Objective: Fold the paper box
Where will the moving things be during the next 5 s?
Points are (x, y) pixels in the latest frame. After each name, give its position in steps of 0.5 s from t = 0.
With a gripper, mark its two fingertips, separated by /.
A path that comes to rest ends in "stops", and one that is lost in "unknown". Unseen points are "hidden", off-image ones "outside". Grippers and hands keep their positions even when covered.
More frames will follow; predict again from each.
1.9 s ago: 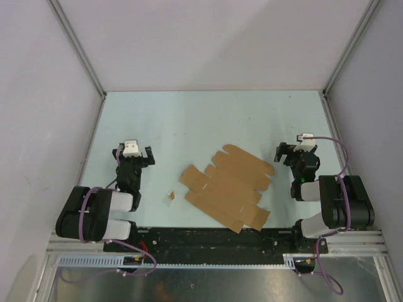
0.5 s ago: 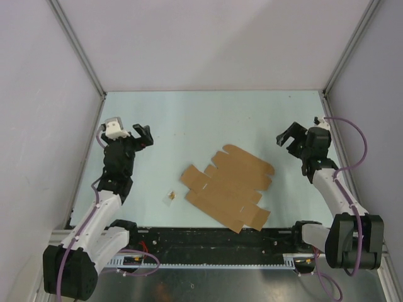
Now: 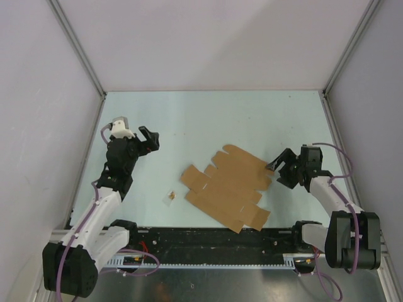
brown cardboard box blank: (229, 187) (229, 187) (228, 187) (227, 186) (228, 185) (229, 179) (228, 169) (227, 160) stops
robot's left gripper: (138, 139)/(157, 134) (139, 140)/(158, 135) (140, 139)/(158, 134) (142, 140)/(160, 136) (140, 145)/(157, 138) (144, 148)/(161, 142) (154, 147)/(171, 143) (156, 147)/(173, 144) (160, 148)/(177, 147) (172, 153)/(189, 154) (175, 155)/(192, 156)
robot's right gripper: (266, 167)/(277, 178) (265, 177)/(272, 188) (262, 176)/(267, 184) (261, 176)/(264, 180) (261, 178)/(262, 179) (264, 171)/(264, 171) (262, 153)/(262, 153) (260, 151)/(260, 151) (268, 147)/(276, 154) (267, 118)/(277, 123) (256, 131)/(265, 134)

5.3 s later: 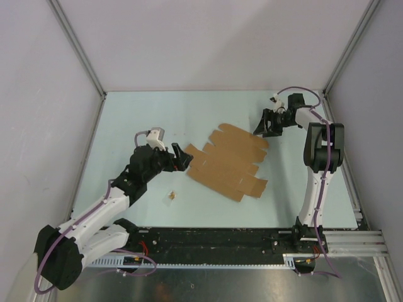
brown cardboard box blank: (228, 162) (221, 166) (214, 171) (209, 174) (209, 174) (210, 174) (210, 174) (210, 173) (210, 171) (209, 168) (207, 167)
robot's left gripper: (175, 155)/(192, 156) (175, 155)/(192, 156) (176, 155)/(193, 157) (187, 176)/(203, 179) (186, 183)/(199, 185) (187, 182)/(199, 184) (187, 182)/(199, 184) stops
robot's right gripper: (254, 134)/(263, 136) (251, 141)/(256, 143) (247, 148)/(250, 150) (244, 154)/(247, 155) (242, 153)/(247, 155) (244, 156)/(253, 158) (245, 156)/(253, 159) (241, 159)/(247, 163) (237, 156)/(242, 158) (229, 148)/(233, 148) (228, 147)/(231, 147)

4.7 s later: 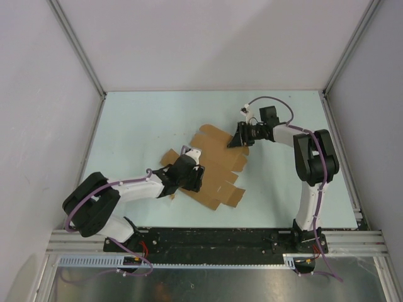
brown cardboard box blank: (208, 167) (207, 167) (206, 166) (210, 162) (214, 158) (213, 159) stops
robot's right gripper: (227, 147)/(231, 146) (226, 147)/(230, 146) (224, 146)/(228, 144) (232, 142)/(233, 142) (238, 139)/(238, 139) (228, 149)/(233, 146) (216, 155)/(223, 150) (210, 163)/(218, 156) (207, 169)/(217, 161) (207, 171)/(217, 162) (213, 161)/(224, 153)

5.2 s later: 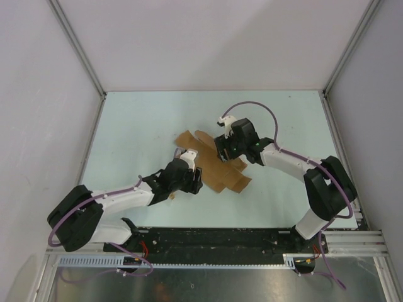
brown cardboard box blank: (212, 161) (214, 160) (215, 158) (215, 157) (216, 156) (218, 156) stops
robot's left gripper: (190, 180)/(202, 184) (190, 179)/(202, 184) (192, 177)/(203, 181) (199, 168)/(209, 172) (202, 169)/(210, 172) stops
robot's right gripper: (219, 155)/(230, 148) (228, 149)/(240, 144) (228, 138)/(241, 132) (227, 135)/(240, 130) (225, 135)/(238, 129) (226, 124)/(237, 122) (250, 109)/(263, 114) (262, 122)/(265, 124) (248, 129)/(251, 130) (244, 129)/(248, 131) (238, 134)/(243, 137)

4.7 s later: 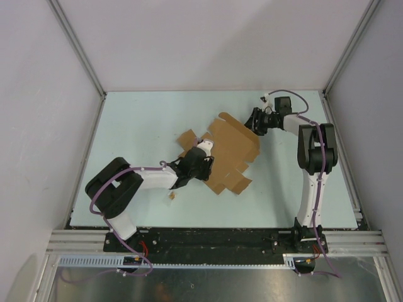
robot's right gripper: (240, 130)/(245, 133) (238, 130)/(244, 133) (237, 127)/(244, 130) (231, 131)/(237, 133) (227, 136)/(234, 137) (226, 138)/(234, 139) (226, 133)/(233, 135) (224, 133)/(231, 135) (222, 136)/(231, 137) (221, 141)/(231, 140) (224, 141)/(230, 140)

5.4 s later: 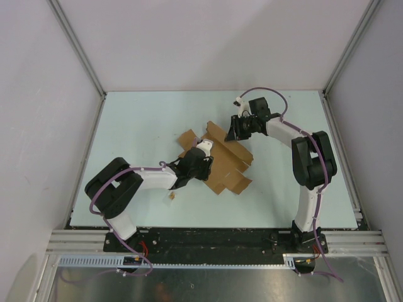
robot's left gripper: (203, 169)/(210, 172) (203, 169)/(210, 172) (203, 169)/(210, 172) (202, 170)/(209, 173) (198, 162)/(208, 166) (184, 176)/(201, 177) (186, 179)/(203, 176) (186, 179)/(203, 175) (185, 178)/(202, 174) (184, 177)/(200, 173) (180, 174)/(195, 168)
robot's right gripper: (226, 141)/(229, 140) (227, 140)/(229, 140) (224, 142)/(232, 141) (233, 123)/(247, 121) (231, 137)/(245, 134) (227, 145)/(240, 143) (241, 124)/(256, 120) (237, 129)/(249, 123) (239, 132)/(245, 129) (242, 134)/(242, 134) (244, 143)/(244, 143)

